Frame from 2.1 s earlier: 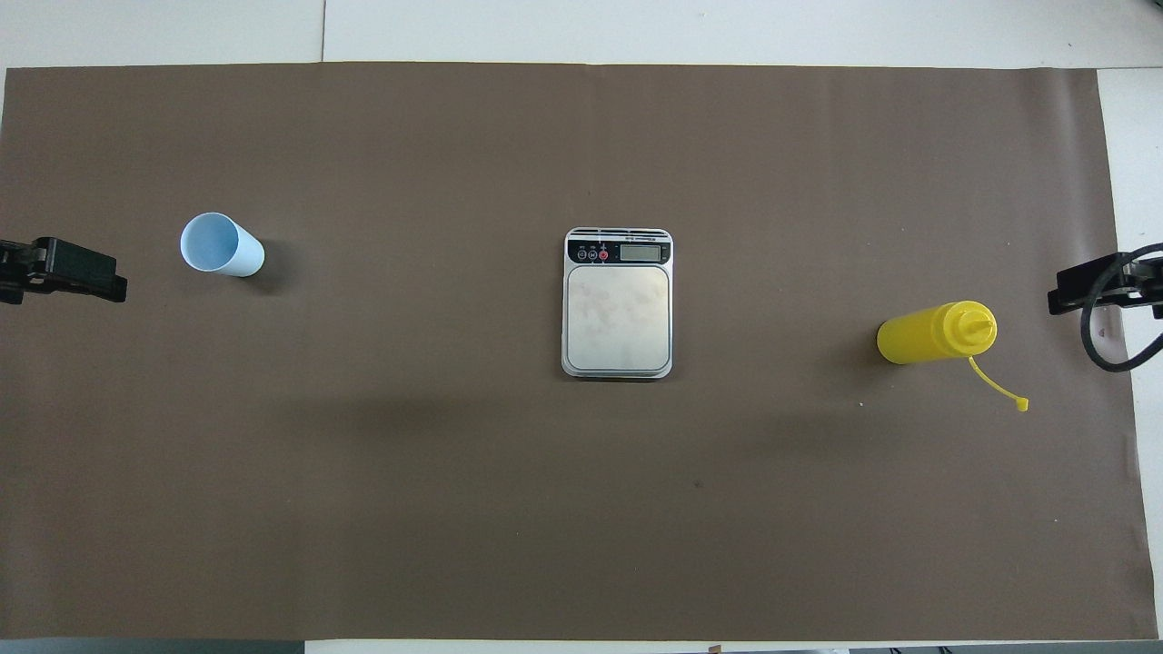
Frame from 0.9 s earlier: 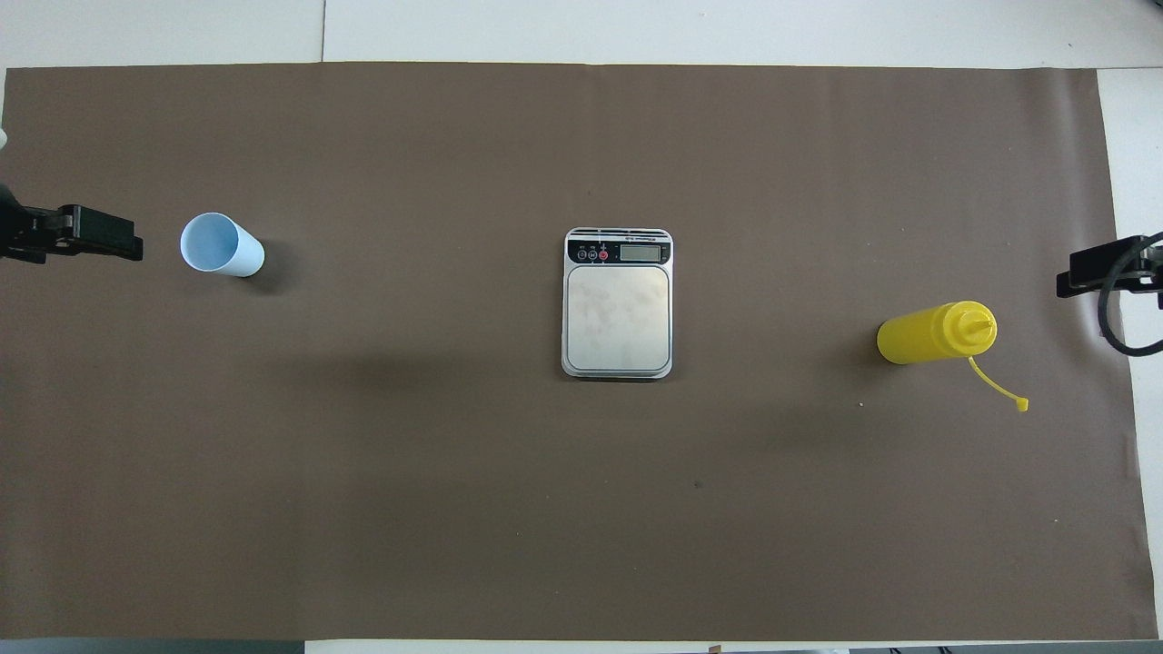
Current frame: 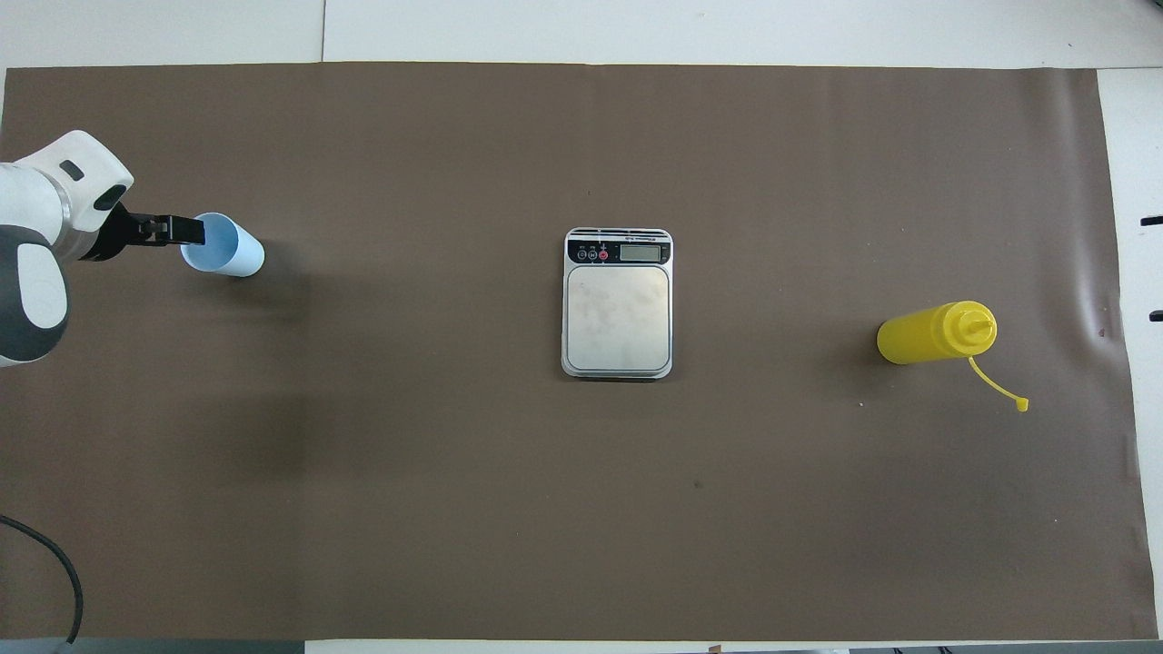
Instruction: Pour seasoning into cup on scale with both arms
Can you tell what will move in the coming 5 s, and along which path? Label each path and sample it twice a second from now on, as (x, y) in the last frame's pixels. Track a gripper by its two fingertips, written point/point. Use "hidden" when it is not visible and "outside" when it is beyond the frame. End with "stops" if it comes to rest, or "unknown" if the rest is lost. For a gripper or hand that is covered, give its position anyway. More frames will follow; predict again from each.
light blue cup: (222, 245) (224, 245) (230, 238) (380, 250) (530, 272) (587, 281) (609, 283) hidden (612, 282) stops
robot's left gripper: (196, 233)/(127, 234) (210, 243)/(172, 245) (207, 240)/(203, 240) (356, 248)/(353, 249) (511, 279)/(507, 280) (579, 293)/(576, 294) (581, 288)/(578, 289) (601, 288)/(575, 296) (595, 276)/(524, 298) (439, 254)/(360, 268) (273, 242)/(188, 250)
robot's right gripper: (1153, 309)/(1146, 221) (1114, 307)/(1121, 231) (1080, 311)/(1084, 237) (1014, 340)/(1022, 270) (949, 346)/(961, 279) (936, 354)/(947, 287) (935, 372)/(947, 307) (927, 381)/(938, 316) (913, 373)/(924, 307) (906, 360)/(914, 316) (903, 357)/(911, 313)

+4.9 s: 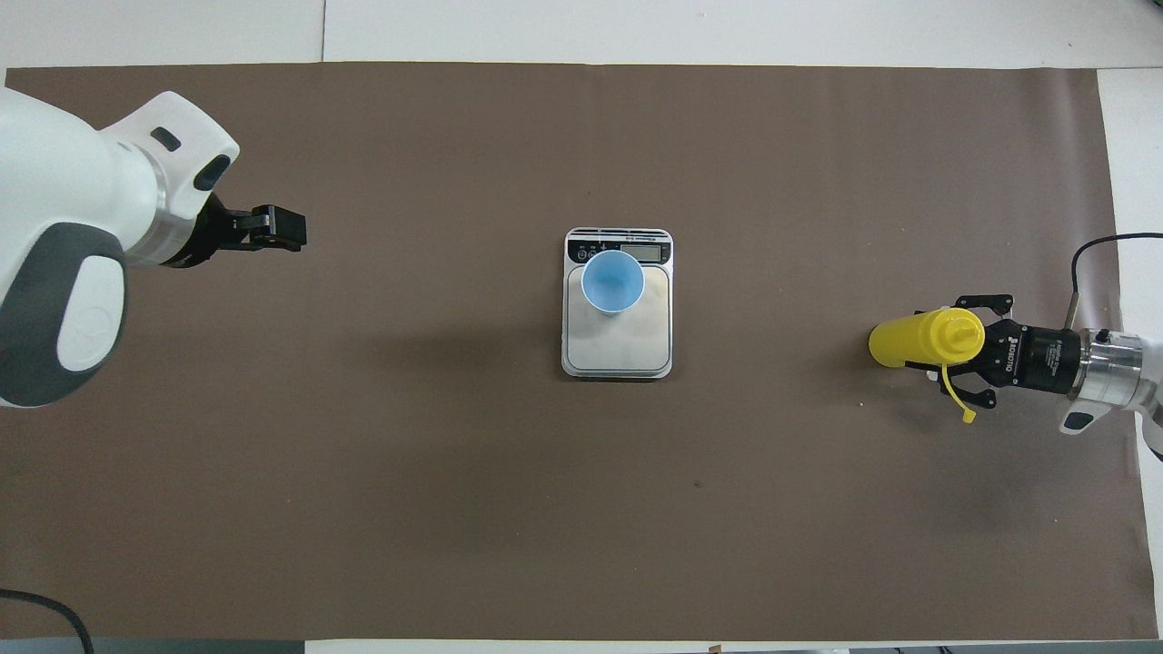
yellow squeeze bottle: (927, 340) (900, 301) (854, 248) (779, 222) (745, 219) (713, 244) (712, 265) (701, 268) (693, 266) (689, 271) hidden
robot's left gripper: (290, 239)/(206, 247) (179, 264)/(86, 270) (116, 274)/(18, 280) stops
robot's right gripper: (905, 358)/(913, 314) (883, 321)/(891, 281) (839, 273)/(848, 231) (776, 256)/(786, 213) (756, 244)/(764, 201) (740, 270)/(740, 229) (746, 284)/(740, 244) (744, 285)/(735, 244) (742, 279)/(729, 239) (759, 277)/(744, 238) (755, 271)/(741, 233)

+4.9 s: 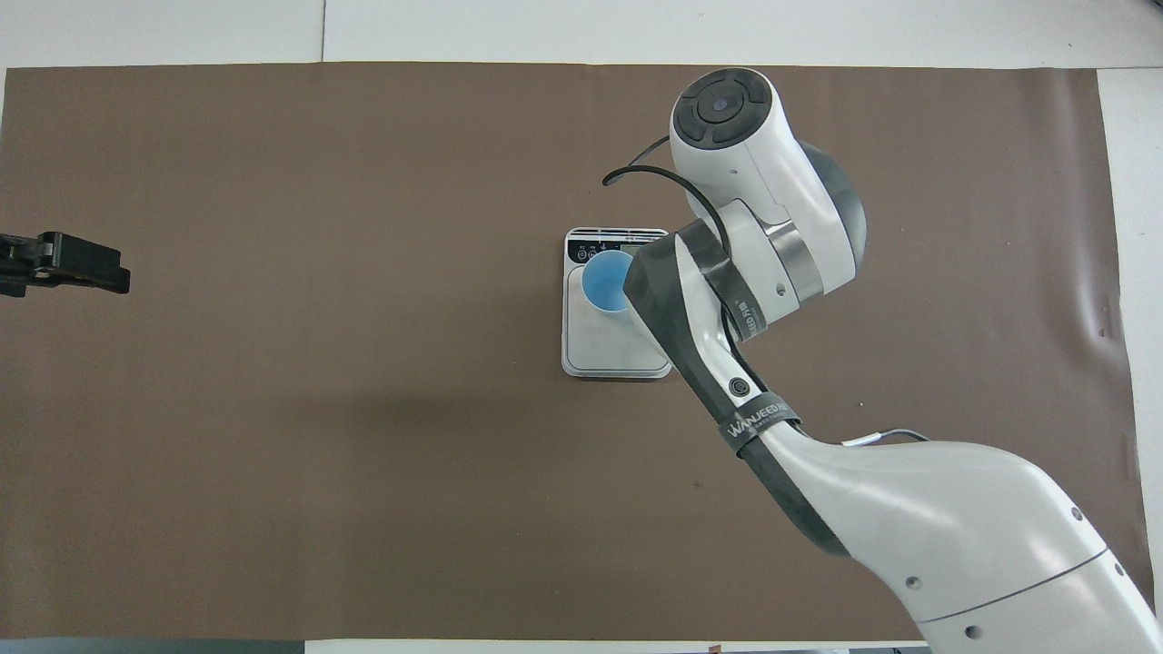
yellow squeeze bottle: hidden hidden (704, 248) (932, 224) (1036, 234) (1006, 268) (963, 303) (932, 314) (926, 314) stops
robot's right gripper: (758, 274)/(744, 235) (748, 273)/(735, 235) (758, 257)/(746, 216) (954, 243)/(942, 193) (1025, 274)/(1031, 225) (978, 292)/(993, 251) (931, 327)/(947, 289) (906, 334)/(920, 297) (899, 329)/(912, 295) (903, 350)/(926, 290) (968, 377)/(984, 312)

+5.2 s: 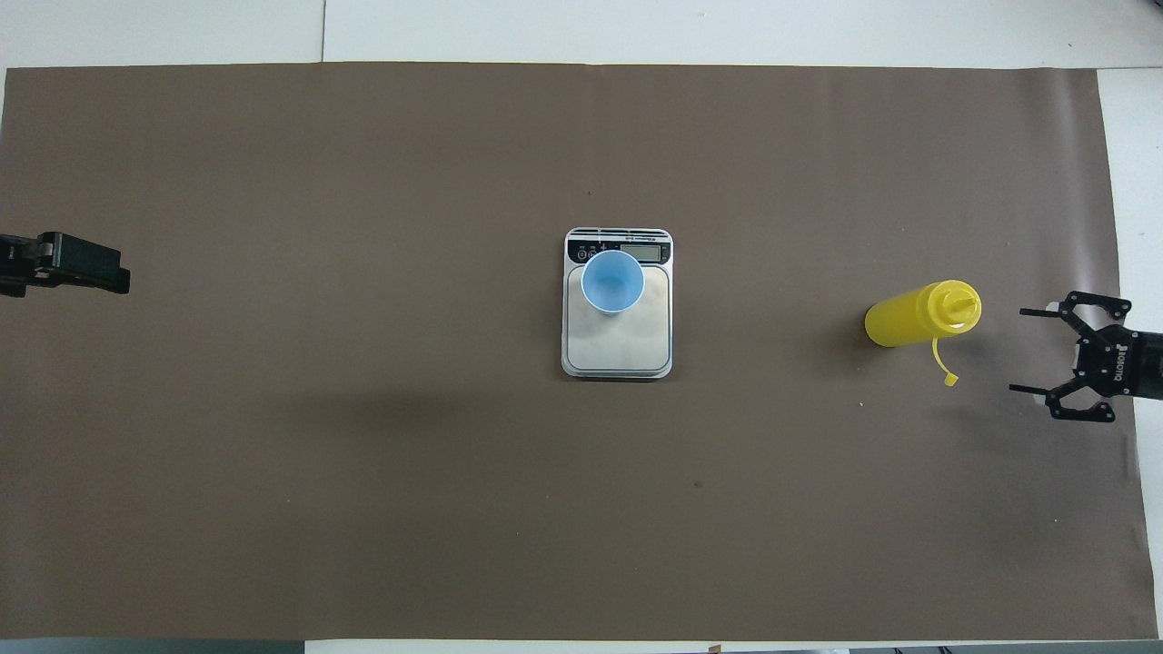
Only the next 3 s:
robot's right gripper: (1005, 381)/(1017, 313) outside outside/(1144, 244) outside/(1134, 232) outside/(1091, 267) outside/(1075, 276) outside/(1072, 269)

